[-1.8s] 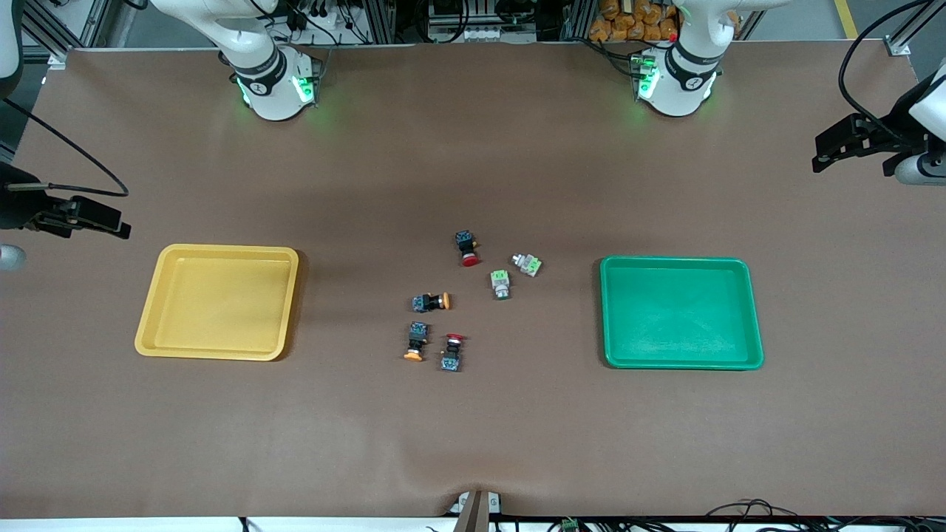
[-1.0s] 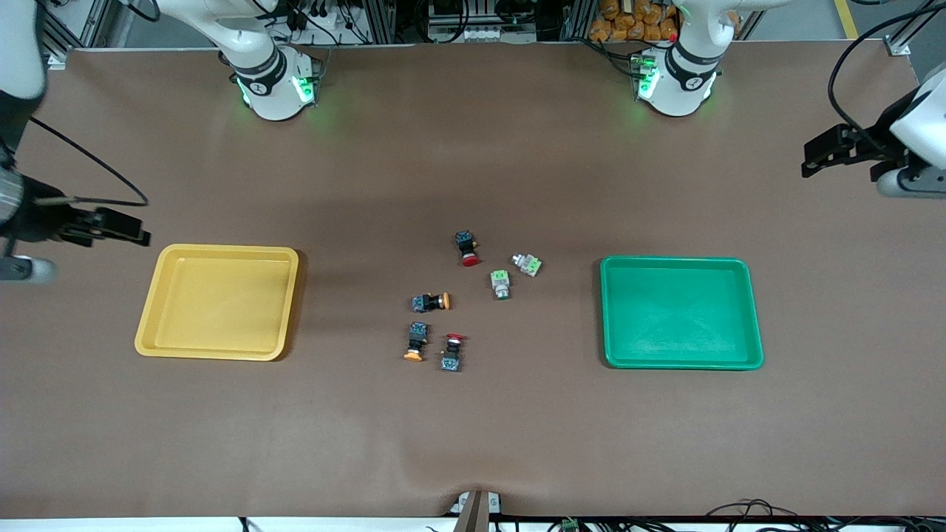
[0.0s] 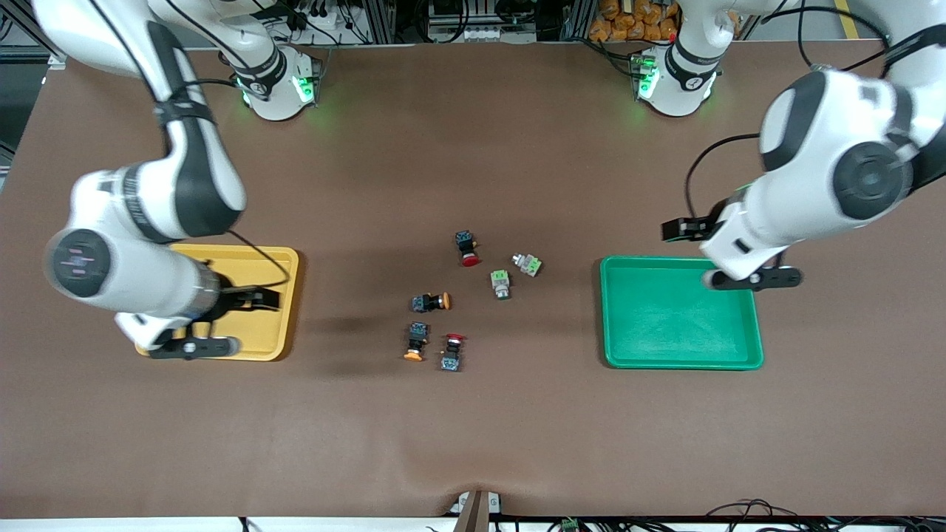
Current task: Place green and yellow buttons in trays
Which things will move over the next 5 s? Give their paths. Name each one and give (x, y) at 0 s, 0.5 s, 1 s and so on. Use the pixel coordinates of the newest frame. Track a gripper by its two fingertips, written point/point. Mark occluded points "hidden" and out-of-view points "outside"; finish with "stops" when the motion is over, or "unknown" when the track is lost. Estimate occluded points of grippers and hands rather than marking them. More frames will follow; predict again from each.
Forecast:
yellow-capped black button 1: (415, 341) (415, 341) (415, 341) (415, 341) (415, 341) (415, 341) (413, 342) (326, 355) (246, 332) (240, 299) (256, 285)
green and white button 1: (526, 263) (526, 263) (526, 263) (526, 263) (526, 263) (526, 263) (526, 263) (609, 273) (627, 287) (638, 301) (637, 306)
robot's left gripper: (668, 240)/(719, 237) (612, 260)/(657, 253) (570, 273)/(606, 254) (539, 277)/(570, 255) (530, 280)/(558, 257) (520, 277)/(546, 255) (527, 276)/(540, 265) (574, 280)/(590, 272) (631, 297)/(648, 291) (629, 307)/(646, 302) (626, 312)/(652, 304)
robot's right gripper: (229, 308)/(277, 306) (301, 298)/(341, 315) (354, 323)/(391, 339) (380, 339)/(420, 343) (386, 342)/(425, 345) (396, 343)/(428, 345) (403, 348)/(419, 349) (331, 360)/(349, 363) (236, 337)/(255, 338) (229, 305)/(262, 303) (298, 294)/(337, 300)

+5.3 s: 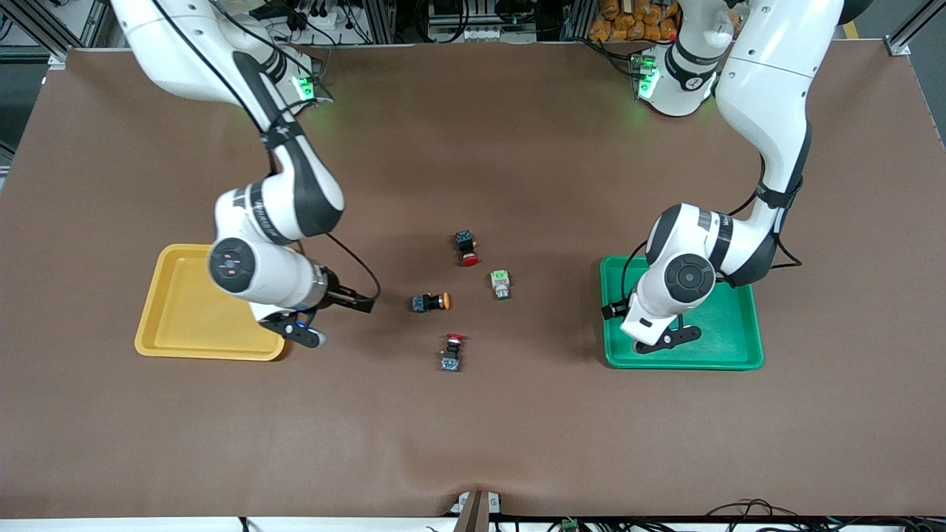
yellow-capped black button 2: (430, 301) (430, 301) (430, 301) (430, 301) (430, 301) (419, 303) (345, 302) (268, 301) (190, 300) (216, 285) (226, 281)
green and white button 2: (500, 284) (500, 284) (500, 284) (500, 284) (500, 284) (500, 284) hidden hidden hidden (523, 299) (593, 302)
robot's left gripper: (615, 314)/(653, 303) (585, 307)/(624, 299) (548, 298)/(587, 291) (540, 297)/(578, 291) (540, 297)/(578, 292) (536, 296)/(574, 289) (505, 288)/(542, 280) (481, 289)/(517, 281) (492, 291)/(511, 286) (515, 301)/(531, 297) (593, 311)/(611, 308)
robot's right gripper: (329, 289)/(366, 303) (374, 287)/(404, 312) (409, 285)/(431, 315) (413, 288)/(434, 317) (419, 288)/(437, 311) (419, 301)/(428, 313) (319, 308)/(333, 318) (217, 304)/(232, 310) (170, 291)/(188, 295) (165, 291)/(203, 296) (163, 288)/(205, 288)

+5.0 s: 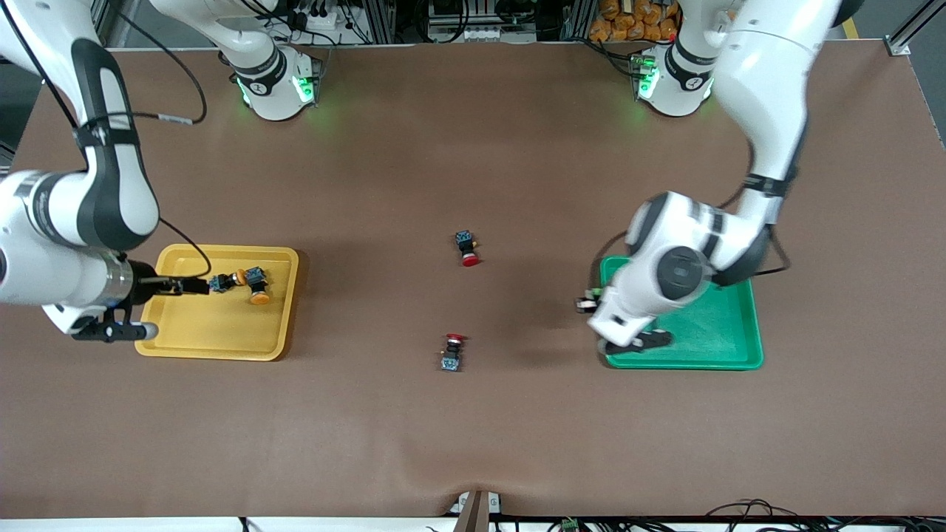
green and white button 2: (591, 301) (683, 315) stops
robot's left gripper: (591, 311)/(609, 308) (677, 322)/(694, 322) (678, 321)/(697, 321) (674, 323)/(713, 324) (693, 327)/(736, 328) (727, 285)/(779, 287) (743, 233)/(802, 236) (763, 167)/(828, 171) (793, 164)/(858, 170) (786, 165)/(852, 172) (785, 168)/(850, 174)
robot's right gripper: (163, 289)/(205, 289) (141, 259)/(186, 257) (78, 214)/(131, 209) (69, 194)/(124, 190) (56, 191)/(112, 188) (55, 182)/(112, 180) (51, 181)/(109, 179) (46, 180)/(105, 179) (47, 180)/(106, 179) (43, 179)/(102, 179) (49, 185)/(107, 184)

